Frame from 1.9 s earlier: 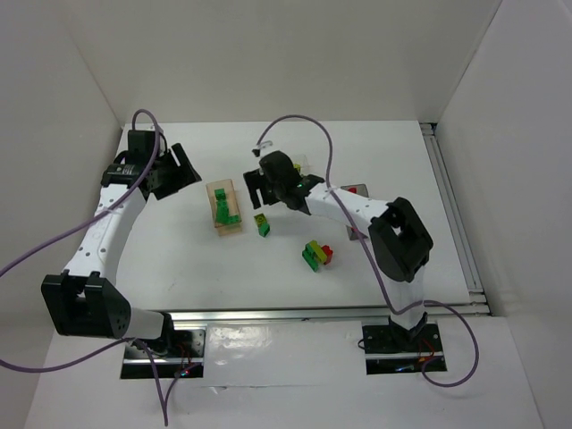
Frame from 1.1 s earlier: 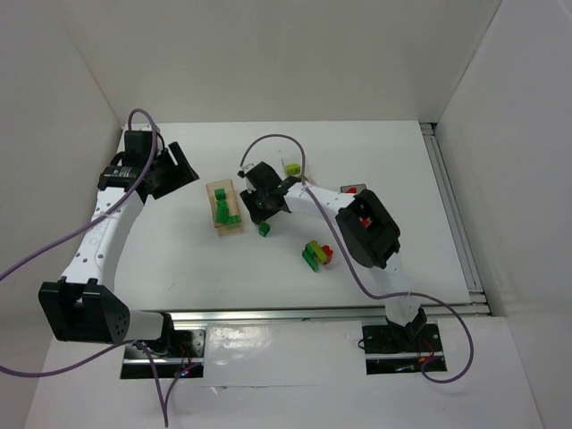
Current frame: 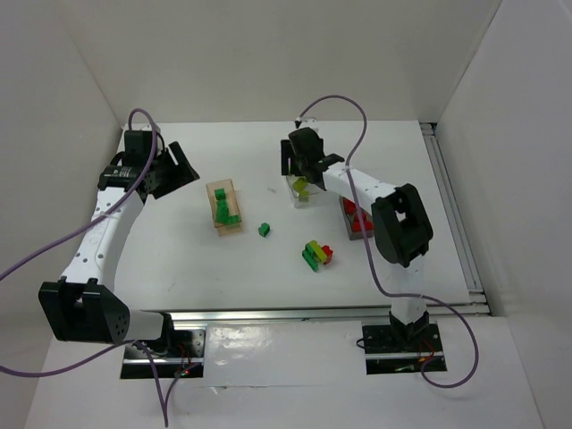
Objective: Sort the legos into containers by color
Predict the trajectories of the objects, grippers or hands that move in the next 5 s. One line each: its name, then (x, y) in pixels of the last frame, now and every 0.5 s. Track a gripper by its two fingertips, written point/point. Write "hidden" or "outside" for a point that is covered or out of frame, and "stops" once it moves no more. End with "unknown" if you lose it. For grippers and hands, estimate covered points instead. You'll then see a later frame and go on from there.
small green lego brick: (264, 230) (264, 230) hidden hidden hidden (219, 206) (219, 206) (219, 206) (219, 206) hidden hidden
long green lego brick: (310, 260) (310, 260) (310, 260) (310, 260) (310, 260) (310, 260) (310, 260) (310, 260) (311, 254) (302, 236) (297, 218)
green lego brick: (311, 249) (311, 249) (311, 249) (311, 249) (311, 249) (311, 249) (311, 249) hidden hidden hidden (301, 211)
long lime lego brick: (318, 251) (318, 251) (318, 251) (318, 251) (318, 251) (318, 251) (318, 251) hidden hidden hidden (308, 218)
red lego brick: (326, 255) (326, 255) (326, 255) (326, 255) (326, 255) (326, 255) (326, 255) hidden (327, 254) (319, 237) (314, 222)
robot's left gripper: (175, 187)/(196, 176) (176, 188)/(197, 177) (176, 188)/(198, 177) (176, 188)/(197, 177) (174, 188)/(196, 177) (165, 186)/(187, 175) (210, 193)/(231, 190) (252, 212)/(273, 214) (258, 219)/(278, 221) (257, 225)/(276, 225) (277, 235)/(292, 228)
robot's right gripper: (286, 166)/(308, 165) (257, 224)/(278, 213) (259, 236)/(274, 226) (261, 229)/(270, 224) (239, 202)/(248, 196) (219, 193)/(236, 184) (289, 216)/(313, 211) (309, 255)/(338, 250) (309, 248)/(331, 244) (298, 229)/(315, 227) (301, 206)/(317, 204)

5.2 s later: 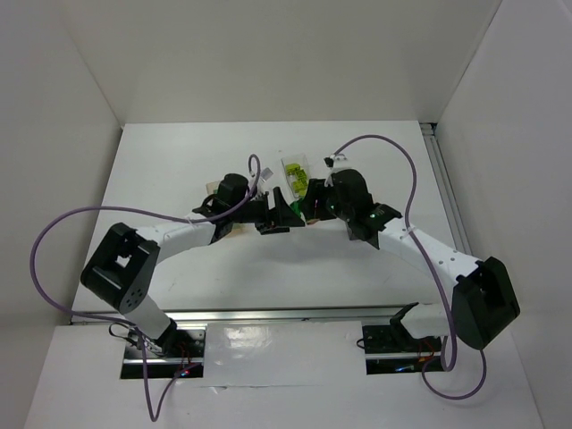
long green lego brick: (296, 211) (295, 210) (294, 206) (248, 186) (229, 205) (229, 211) hidden hidden hidden hidden hidden
green lego brick: (300, 206) (300, 205) (300, 201) (309, 200) (307, 203) (295, 226) (293, 231) (295, 230) (294, 228) (294, 226) (288, 224)
long lime lego brick: (307, 214) (307, 212) (307, 210) (318, 210) (317, 212) (304, 229) (301, 234) (303, 232) (304, 231) hidden hidden
red lego brick: (313, 217) (314, 216) (317, 212) (327, 212) (325, 215) (311, 234) (308, 238) (310, 235) (310, 235) (308, 234) (299, 236)
robot's left gripper: (289, 229)/(302, 223) (293, 221)/(304, 218) (292, 216)/(298, 215) (249, 199)/(256, 196) (211, 205)/(233, 196) (234, 208)/(256, 209) (245, 214)/(271, 220) (251, 215)/(275, 221) (255, 219)/(277, 226) (262, 222)/(282, 231) (276, 230)/(294, 245)
robot's right gripper: (300, 205)/(316, 204) (299, 206)/(315, 204) (301, 203)/(315, 203) (312, 201)/(327, 202) (312, 202)/(327, 203) (295, 231)/(309, 229) (297, 235)/(319, 230) (300, 241)/(318, 237) (302, 234)/(322, 227) (301, 235)/(313, 229) (295, 233)/(304, 229)

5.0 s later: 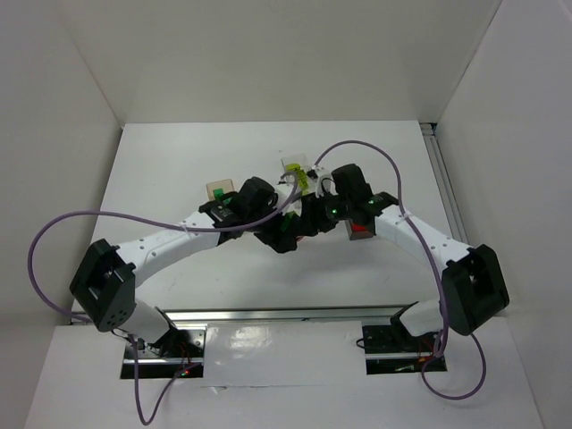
green lego brick: (288, 223) (291, 228) (286, 223) (278, 215) (242, 192) (228, 200) (229, 200) hidden hidden hidden hidden
long lime lego brick: hidden (296, 233) (300, 227) (304, 220) (311, 215) (312, 215) (310, 215) (299, 219) (308, 216) (309, 216) (305, 219)
red lego brick: (299, 235) (296, 242) (301, 239) (308, 233) (316, 228) (316, 229) (314, 229) (301, 231) (312, 229) stops
robot's left gripper: (277, 231)/(295, 246) (269, 220)/(287, 235) (278, 226)/(288, 235) (275, 221)/(275, 221) (236, 200)/(236, 200) (214, 195)/(235, 190) (228, 189)/(252, 187) (271, 212)/(289, 215) (282, 222)/(296, 212) (293, 215)/(305, 203) (300, 216)/(309, 209)
robot's right gripper: (295, 232)/(304, 228) (293, 240)/(301, 237) (294, 238)/(302, 235) (304, 228)/(315, 228) (310, 223)/(322, 223) (311, 224)/(323, 224) (307, 224)/(319, 224) (298, 227)/(308, 226) (310, 224)/(322, 223) (307, 226)/(319, 224) (304, 229)/(316, 227)

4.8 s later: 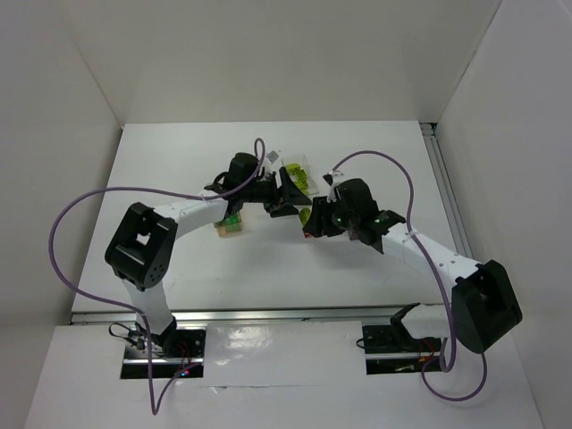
long lime lego brick: (306, 219) (304, 220) (294, 215) (286, 196) (284, 190) (282, 190) (281, 189) (269, 185) (243, 194) (274, 172) (295, 177)
red lego brick: (309, 231) (309, 231) (300, 222) (294, 201) (292, 196) (290, 194) (297, 188) (323, 190) (345, 198) (349, 199) (351, 199)
robot's left gripper: (298, 212)/(310, 203) (301, 216)/(307, 212) (296, 210)/(300, 207) (278, 187)/(281, 181) (276, 187)/(279, 180) (276, 187)/(279, 180) (274, 185)/(277, 178) (262, 182)/(266, 176) (228, 185)/(236, 181) (267, 162)/(275, 160) (286, 163)/(304, 159)
robot's right gripper: (305, 228)/(317, 226) (303, 230)/(315, 228) (299, 224)/(323, 220) (302, 215)/(324, 209) (290, 215)/(308, 209) (284, 206)/(294, 202) (290, 200)/(296, 199) (318, 201)/(325, 201) (353, 206)/(360, 208) (354, 208)/(361, 209) (355, 197)/(384, 204)

